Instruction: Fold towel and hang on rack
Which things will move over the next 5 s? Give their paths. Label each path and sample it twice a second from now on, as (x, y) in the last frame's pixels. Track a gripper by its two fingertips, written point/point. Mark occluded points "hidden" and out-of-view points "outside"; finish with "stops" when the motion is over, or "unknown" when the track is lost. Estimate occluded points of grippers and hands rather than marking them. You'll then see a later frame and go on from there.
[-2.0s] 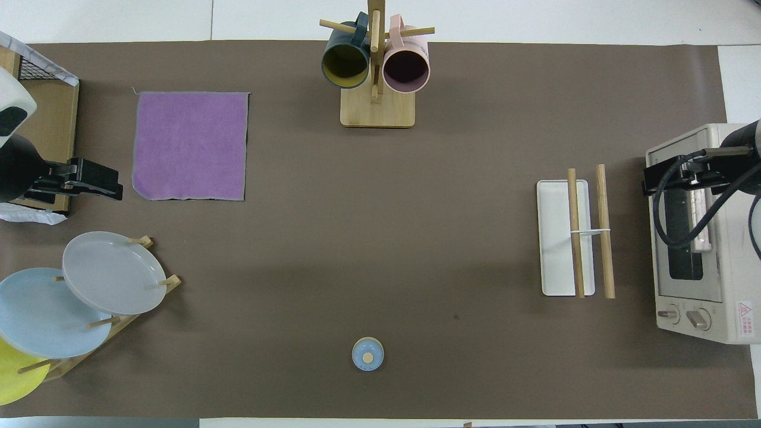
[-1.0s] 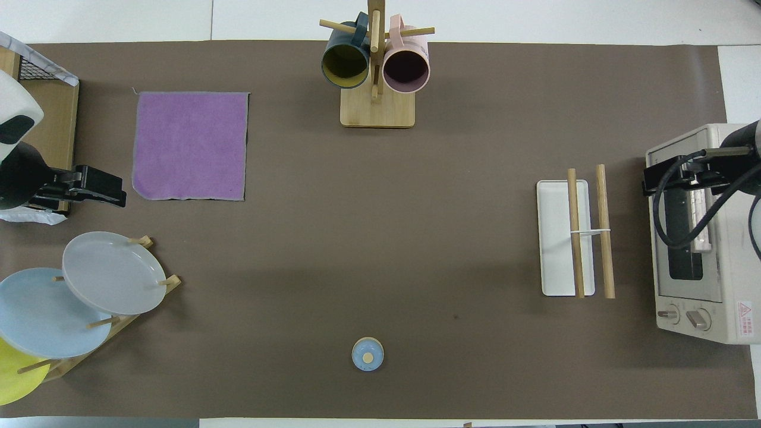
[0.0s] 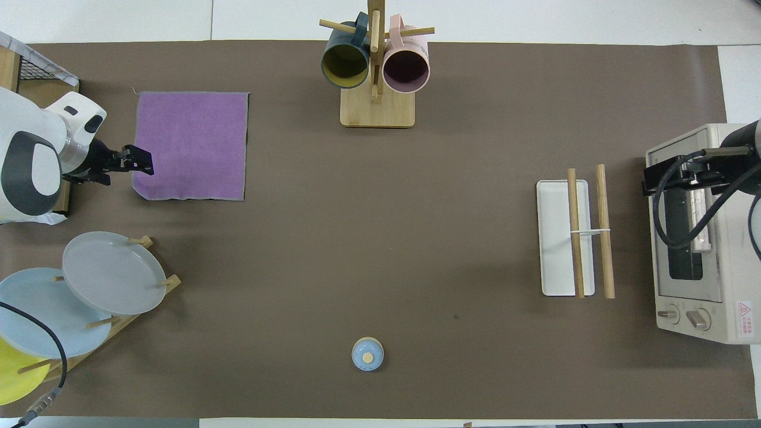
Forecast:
purple and grey towel: (190, 145) (190, 145) (190, 145) (190, 145) (191, 144) (215, 150) (232, 159) stops
robot's left gripper: (148, 169)/(107, 179) (146, 173)/(114, 181) (135, 180)/(130, 181) (134, 182)/(133, 182) (126, 165)/(125, 165) (197, 170)/(196, 170) (239, 198)/(229, 198) (220, 186)/(178, 190) (214, 175)/(178, 182) (221, 174)/(194, 180) (219, 175)/(202, 178)

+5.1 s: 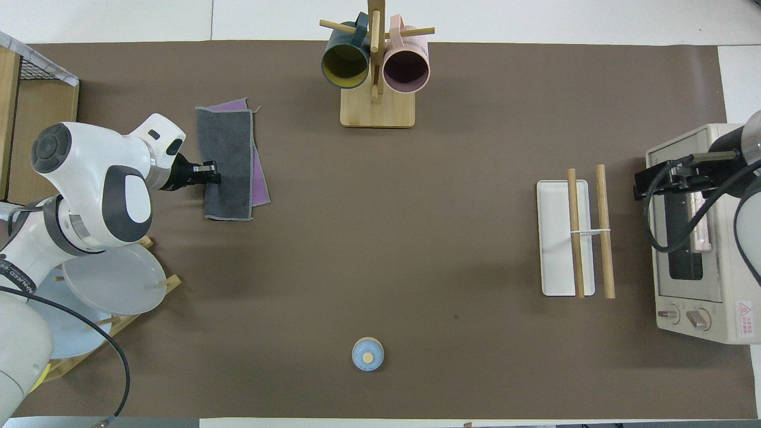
purple and grey towel: (232, 160) (230, 159) (224, 155) (244, 154) (264, 148) (284, 143) (325, 145) (324, 146) (331, 151) (374, 176) (417, 202)
robot's left gripper: (216, 176)/(208, 178) (215, 175)/(213, 175) (208, 148)/(207, 148) (230, 136)/(229, 137) (254, 128)/(254, 130) (293, 122)/(294, 124) (311, 122)/(312, 124) (311, 123)/(312, 125) (311, 123)/(312, 125) (311, 121)/(323, 148) (263, 102)/(278, 161)
robot's right gripper: (703, 189)/(639, 191) (699, 195)/(637, 197) (670, 192)/(611, 189) (592, 195)/(557, 153) (493, 184)/(487, 121) (397, 177)/(401, 115) (368, 176)/(371, 114) (359, 154)/(359, 116) (359, 132)/(359, 131) (359, 138)/(359, 137) (430, 169)/(429, 169)

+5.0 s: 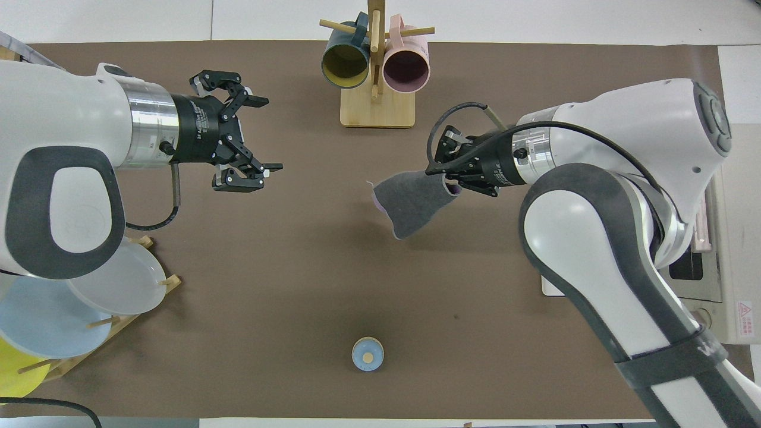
purple and grey towel: (415, 201) (489, 216) (539, 218) (583, 215) (600, 218) (599, 221) (586, 224) stops
robot's left gripper: (264, 102)/(280, 161) (179, 107)/(171, 165) (159, 134)/(119, 169) (126, 164)/(68, 175) (129, 186)/(66, 189) stops
robot's right gripper: (429, 169)/(428, 168) (499, 200)/(498, 199) (583, 204)/(582, 204) (633, 209)/(632, 208) (658, 217)/(657, 217) (664, 222)/(651, 220) (697, 211)/(651, 207) (724, 188)/(667, 193) (712, 191)/(654, 195) (719, 183)/(658, 189) (718, 193)/(657, 198)

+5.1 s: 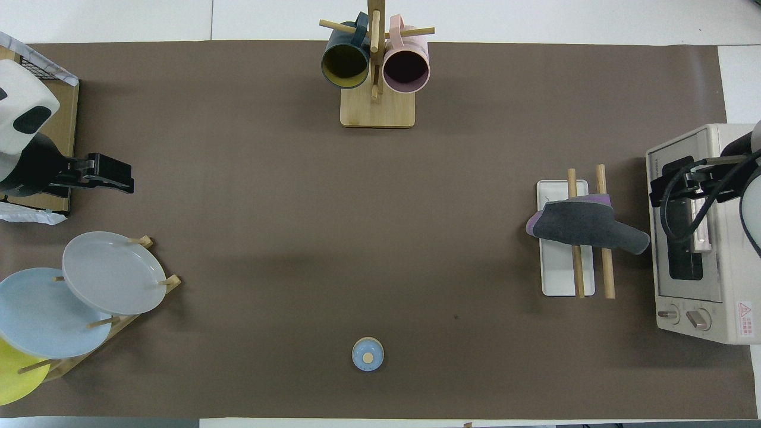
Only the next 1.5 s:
robot's right gripper: (718, 194)/(656, 198) (726, 188)/(663, 192) (733, 183)/(669, 186) (742, 178)/(676, 181)

